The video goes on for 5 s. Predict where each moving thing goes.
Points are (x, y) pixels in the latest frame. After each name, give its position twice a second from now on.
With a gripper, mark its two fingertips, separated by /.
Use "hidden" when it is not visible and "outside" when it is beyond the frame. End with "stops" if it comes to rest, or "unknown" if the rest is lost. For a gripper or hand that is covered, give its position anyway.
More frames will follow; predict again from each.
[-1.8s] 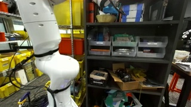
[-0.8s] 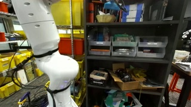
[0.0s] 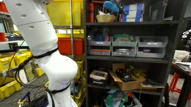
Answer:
woven basket with white contents: (106, 18) (106, 18) (106, 18) (105, 18) (105, 18) (103, 18) (100, 17) (101, 15) (105, 9) (113, 4) (124, 1)
gripper: (118, 16)/(110, 13) (114, 17)/(109, 13) (111, 17)/(108, 13) (111, 18)/(106, 13) (109, 19)/(105, 16) (106, 19)/(104, 18) (105, 19)/(104, 19) (105, 18)/(105, 17) (109, 11)/(108, 10) (118, 4)/(118, 4) (130, 1)/(130, 0)

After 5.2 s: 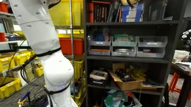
woven basket with white contents: (129, 1) (139, 3) (149, 7) (153, 16) (150, 27) (149, 32) (147, 34) (144, 33) (141, 32) (138, 31) (134, 31)
gripper: (135, 0)/outside outside (151, 8)/(150, 7) (156, 18)/(156, 17) (150, 31)/(150, 30) (150, 36)/(150, 35) (148, 38)/(148, 37) (145, 37)/(145, 36) (142, 34)/(142, 33) (142, 33)/(141, 32) (139, 31)/(139, 30)

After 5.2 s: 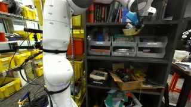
woven basket with white contents: (132, 31) (129, 33) (127, 34) (130, 31) (135, 29) (139, 28) (139, 27) (137, 29) (135, 32) (135, 32) (141, 32)
gripper: (137, 31)/(136, 31) (131, 33)/(131, 33) (131, 34)/(131, 34) (134, 31)/(133, 30) (139, 29)/(138, 28) (142, 28)/(142, 27) (143, 26)/(143, 26) (141, 27)/(140, 27) (141, 32)/(140, 31) (141, 32)/(140, 31) (147, 33)/(147, 33)

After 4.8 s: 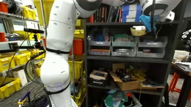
woven basket with white contents: (139, 31) (143, 34) (147, 37) (149, 39) (146, 39) (145, 38) (143, 36) (142, 35) (138, 33) (133, 31) (130, 31)
gripper: (145, 32)/(144, 31) (149, 36)/(148, 36) (153, 39)/(153, 38) (156, 41)/(156, 40) (151, 41)/(151, 41) (151, 39)/(150, 38) (148, 36)/(148, 35) (147, 34)/(147, 34) (144, 34)/(144, 33) (137, 31)/(136, 30) (135, 30)/(134, 29)

